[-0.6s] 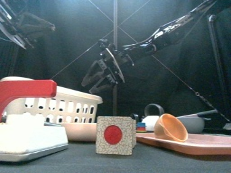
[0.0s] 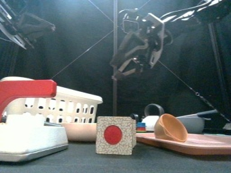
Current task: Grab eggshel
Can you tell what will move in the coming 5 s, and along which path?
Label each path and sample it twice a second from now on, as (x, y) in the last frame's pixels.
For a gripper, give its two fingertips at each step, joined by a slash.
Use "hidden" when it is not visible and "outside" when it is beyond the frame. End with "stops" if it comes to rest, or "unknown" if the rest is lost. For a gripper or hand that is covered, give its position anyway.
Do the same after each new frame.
right gripper: (112, 65)/(113, 78) (134, 84)/(130, 92) (156, 104)/(146, 105) (173, 122)/(159, 118) (169, 128)/(160, 124) (169, 127)/(162, 124) (167, 124)/(163, 122) (167, 126)/(162, 124) (166, 125)/(162, 124) (169, 101)/(164, 102) (175, 96)/(165, 104)

